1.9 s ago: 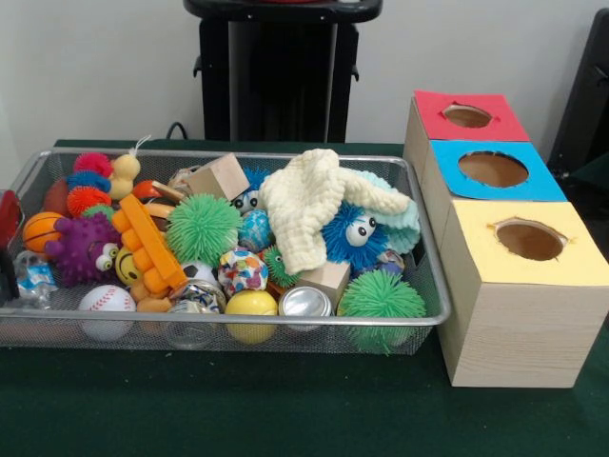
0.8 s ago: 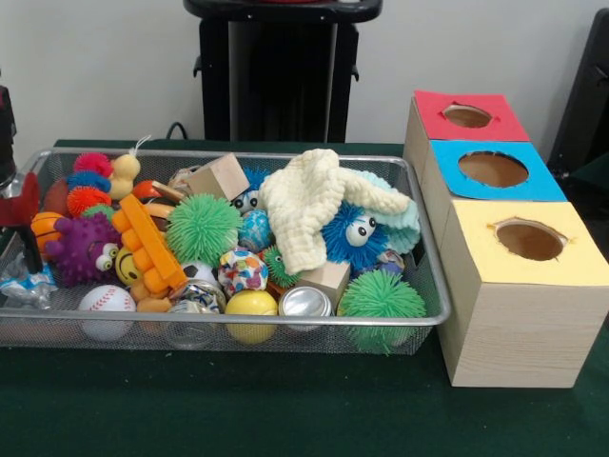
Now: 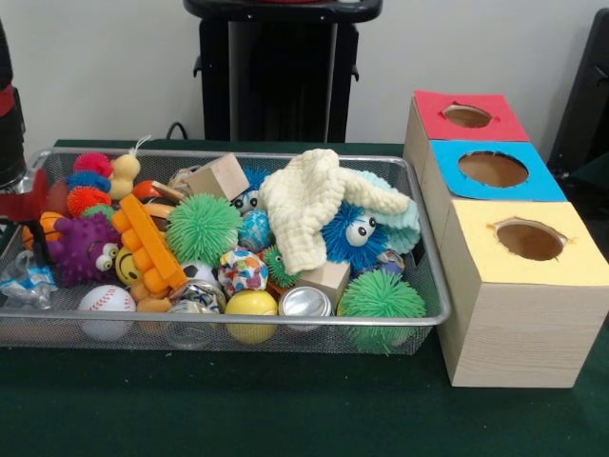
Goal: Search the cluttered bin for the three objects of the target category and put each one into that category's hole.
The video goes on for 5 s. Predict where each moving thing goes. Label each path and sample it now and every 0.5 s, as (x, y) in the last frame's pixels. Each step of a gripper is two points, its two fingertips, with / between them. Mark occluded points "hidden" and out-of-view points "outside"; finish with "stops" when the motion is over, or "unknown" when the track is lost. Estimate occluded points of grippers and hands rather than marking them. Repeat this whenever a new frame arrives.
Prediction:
gripper: (31, 269)/outside (34, 268)/outside (41, 270)/(4, 272) (54, 287)/(19, 290) stops

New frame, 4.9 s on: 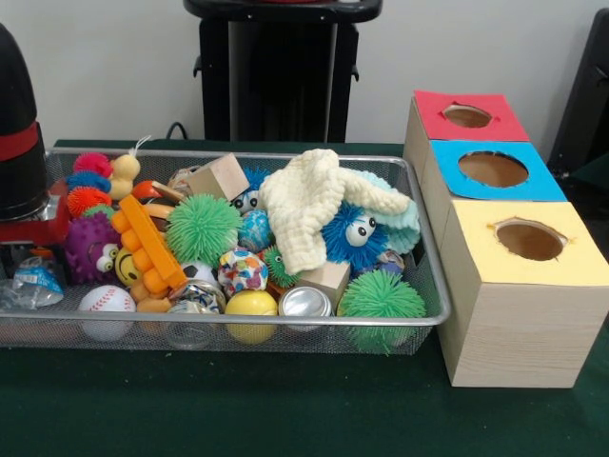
crushed clear plastic bottle with blue label: (29, 286) (29, 286) (29, 286) (29, 286) (30, 285) (31, 285) (31, 285) (32, 285) (44, 286) (56, 288) (56, 288)
gripper: (53, 290)/(18, 292) (53, 290)/(19, 292) (54, 290)/(18, 293) (54, 290)/(19, 293) (54, 289)/(18, 291) (56, 287)/(20, 290) (56, 288)/(21, 290) (56, 288)/(21, 291) (65, 288)/(29, 291) (73, 291)/(37, 295) (71, 292)/(42, 295)

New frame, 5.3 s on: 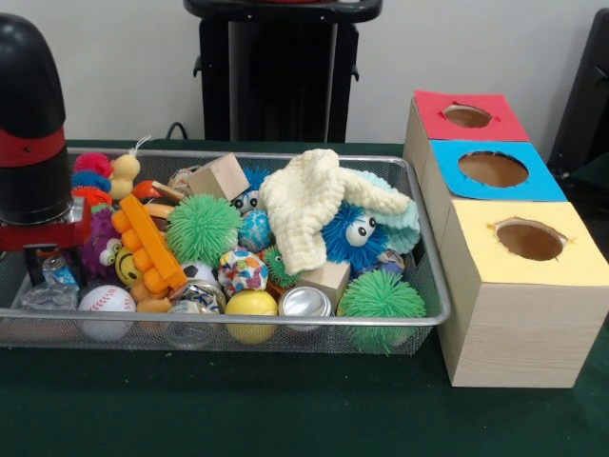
crushed clear plastic bottle with blue label: (52, 288) (52, 288) (44, 278) (23, 217) (12, 189) (75, 195) (167, 193) (227, 169) (264, 147) (297, 140) (325, 141)
gripper: (67, 292)/(43, 294) (67, 292)/(42, 294) (60, 276)/(35, 278) (40, 217)/(12, 218) (25, 188)/outside (86, 193)/(57, 195) (167, 192)/(141, 195) (229, 168)/(205, 172) (267, 144)/(242, 148) (304, 138)/(281, 141) (329, 141)/(307, 143)

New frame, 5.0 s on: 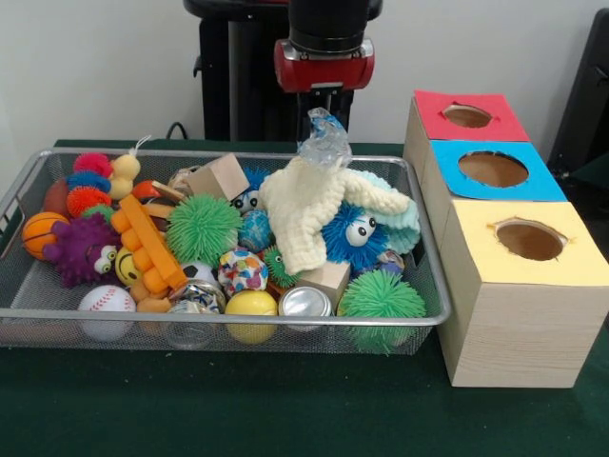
crushed clear plastic bottle with blue label: (325, 141) (353, 136) (392, 108) (408, 74) (421, 76) (441, 94) (443, 106) (442, 113) stops
gripper: (329, 141)/(307, 143) (353, 134)/(332, 136) (393, 107)/(373, 109) (411, 70)/(389, 70) (423, 74)/(402, 75) (442, 91)/(422, 91) (446, 103)/(426, 103) (446, 116)/(425, 115) stops

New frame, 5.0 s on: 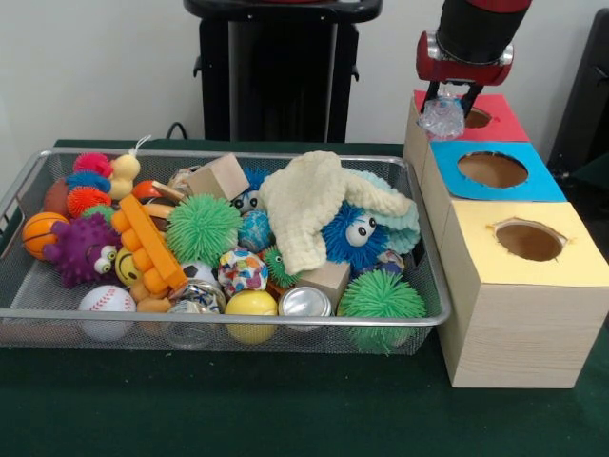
crushed clear plastic bottle with blue label: (442, 115) (441, 116) (442, 127) (460, 120) (467, 113) (457, 143) (447, 160) (444, 158) (454, 147) (454, 140) (453, 135)
gripper: (449, 118)/(428, 117) (447, 118)/(427, 117) (447, 133)/(425, 131) (468, 119)/(443, 118) (474, 113)/(449, 112) (466, 150)/(440, 148) (450, 175)/(425, 173) (446, 170)/(422, 168) (457, 159)/(433, 156) (455, 151)/(433, 148) (454, 149)/(432, 146)

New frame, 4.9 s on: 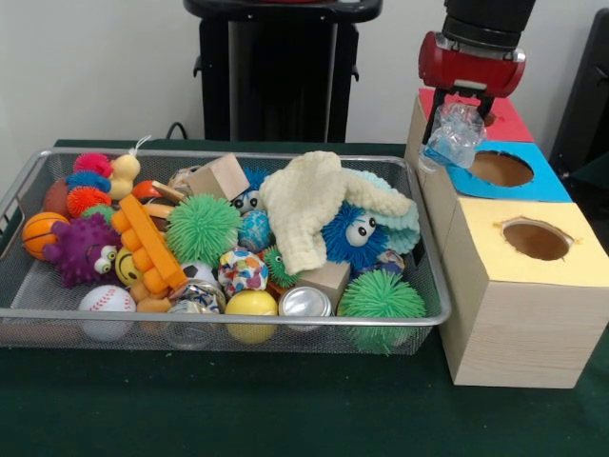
crushed clear plastic bottle with blue label: (454, 138) (450, 122) (447, 117) (447, 111) (452, 94) (456, 82) (468, 89) (494, 103) (521, 115) (520, 121) (500, 126)
gripper: (454, 149)/(432, 145) (451, 132)/(429, 129) (449, 130)/(429, 128) (450, 124)/(430, 121) (455, 100)/(435, 97) (461, 93)/(439, 90) (469, 103)/(448, 101) (504, 119)/(485, 117) (526, 129)/(507, 128) (517, 132)/(497, 131) (496, 138)/(476, 136)

